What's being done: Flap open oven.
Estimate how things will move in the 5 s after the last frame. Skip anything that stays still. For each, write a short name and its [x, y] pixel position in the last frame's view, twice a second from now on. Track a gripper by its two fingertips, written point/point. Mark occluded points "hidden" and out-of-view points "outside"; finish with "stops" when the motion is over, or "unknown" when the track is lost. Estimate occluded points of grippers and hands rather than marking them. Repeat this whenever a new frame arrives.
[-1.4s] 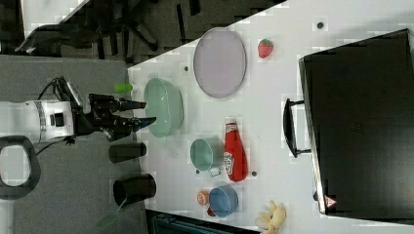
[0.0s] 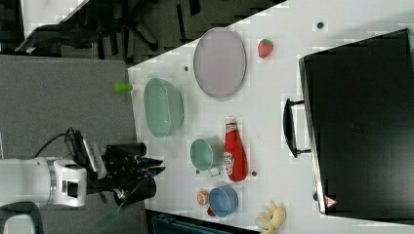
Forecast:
oven door with black handle: [307, 128] [307, 128] [307, 128] [307, 128] [307, 128] [306, 128] [301, 127] [296, 127] stops
black robot gripper: [163, 162]/[166, 168] [195, 144]/[198, 150] [238, 139]/[239, 143] [285, 138]/[283, 142] [295, 133]/[293, 136] [300, 128]/[298, 130] [291, 127]/[290, 130] [282, 126]/[281, 129] [275, 126]/[275, 129] [280, 132]/[280, 134] [278, 131]/[278, 133]

